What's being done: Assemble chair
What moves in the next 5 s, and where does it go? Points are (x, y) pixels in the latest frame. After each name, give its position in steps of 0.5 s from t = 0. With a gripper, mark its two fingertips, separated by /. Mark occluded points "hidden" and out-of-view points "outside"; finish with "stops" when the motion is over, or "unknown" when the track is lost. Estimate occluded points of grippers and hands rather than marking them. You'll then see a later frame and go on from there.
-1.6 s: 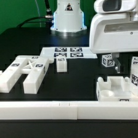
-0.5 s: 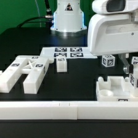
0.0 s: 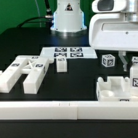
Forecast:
gripper: (132, 71)/outside (132, 70)/outside (133, 69)/outside (127, 69)/outside (125, 72)/outside (128, 73)/outside (135, 72)/outside (135, 72)/outside (137, 71)/outside (137, 70)/outside (131, 70)/outside

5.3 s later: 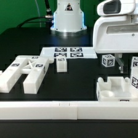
gripper: (129, 71)/outside (126, 76)/outside (127, 76)/outside (133, 75)/outside (134, 73)/outside (136, 72)/outside (132, 71)/outside (127, 73)/outside (126, 74)/outside (127, 76)/outside (134, 74)/outside

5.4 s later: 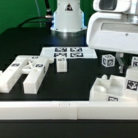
white chair seat: (115, 91) (108, 90) (109, 91) stops
white chair leg: (133, 83) (121, 82) (124, 83) stops
gripper: (128, 73)/outside (119, 72)/(132, 76) (107, 57)/(137, 61) (96, 48)/(126, 51) (72, 47)/(98, 47) (56, 49)/(82, 50) (42, 53)/(66, 53) (46, 54)/(69, 52) (48, 53)/(71, 52) (50, 54)/(73, 54) (50, 53)/(72, 53)

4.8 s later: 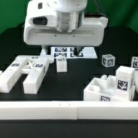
white chair leg: (62, 64) (62, 64) (62, 64) (62, 64) (62, 64) (61, 63) (67, 54) (73, 45) (87, 41) (89, 47) (97, 50)
gripper: (51, 54)/(73, 54) (50, 55)/(71, 54) (53, 58)/(74, 57) (50, 62)/(71, 62) (50, 65)/(70, 64) (56, 65)/(65, 65) (65, 55)/(75, 55) (68, 45)/(79, 45) (78, 39)/(90, 40) (84, 43)/(97, 43) (90, 41)/(104, 41)

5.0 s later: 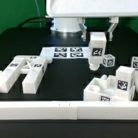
white chair leg: (97, 50) (92, 56) (90, 60) (94, 67) (96, 70) (96, 72) (96, 74) stops
gripper: (90, 41)/(104, 41) (85, 46)/(99, 47) (83, 49)/(97, 49) (88, 55)/(102, 55) (90, 58)/(104, 58) (90, 61)/(103, 61) (91, 64)/(104, 64) (86, 64)/(109, 64) (81, 61)/(112, 62) (83, 58)/(113, 58) (84, 61)/(114, 61)

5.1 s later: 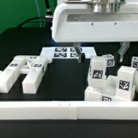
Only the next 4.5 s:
white chair seat: (110, 91) (110, 91) (109, 91) (110, 91) (115, 90) (117, 89) (118, 89) stops
white chair leg: (126, 83) (126, 83) (125, 83) (128, 82) (133, 81) (135, 79) (136, 78) stops
white chair leg: (97, 75) (97, 75) (95, 75) (96, 75) (101, 75) (103, 75) (105, 75) stops
gripper: (85, 62)/(115, 61) (80, 65)/(110, 64) (87, 65)/(102, 64) (90, 64)/(104, 65) (97, 63)/(109, 66) (104, 63)/(112, 67) (102, 62)/(116, 68) (95, 62)/(122, 68) (93, 63)/(123, 66) (92, 66)/(121, 65)

